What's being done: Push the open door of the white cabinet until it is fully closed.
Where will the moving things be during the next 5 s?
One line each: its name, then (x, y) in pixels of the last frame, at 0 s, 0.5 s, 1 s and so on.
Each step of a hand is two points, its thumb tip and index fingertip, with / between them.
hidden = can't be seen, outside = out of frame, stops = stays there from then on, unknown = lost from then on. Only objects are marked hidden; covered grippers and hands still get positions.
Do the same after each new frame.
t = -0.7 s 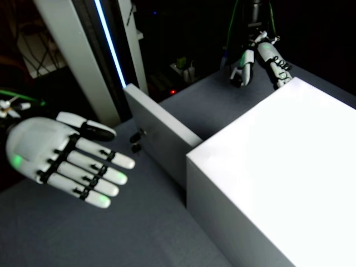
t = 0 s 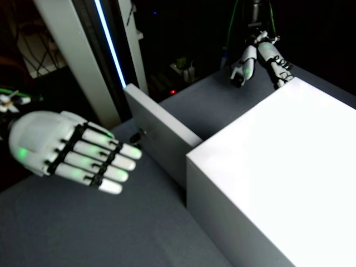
white cabinet door: (163, 139) (163, 139) (165, 138) (177, 133) (193, 130) (209, 129) (227, 134) hidden hidden hidden hidden
left robot hand: (113, 138)/(140, 155) (118, 131)/(149, 144) (125, 125)/(158, 134) (135, 119)/(168, 127) (148, 112)/(183, 117) (165, 109)/(199, 111) (184, 111)/(214, 110) (199, 115)/(228, 115) (203, 118)/(232, 119) (184, 116)/(215, 119) (152, 111)/(186, 116)
right robot hand: (240, 85)/(290, 91) (240, 85)/(292, 90) (240, 85)/(293, 89) (242, 85)/(295, 87) (242, 84)/(297, 86) (242, 83)/(297, 85) (243, 83)/(298, 85) (243, 83)/(298, 85) (243, 83)/(298, 85) (244, 82)/(302, 84) (245, 80)/(307, 83)

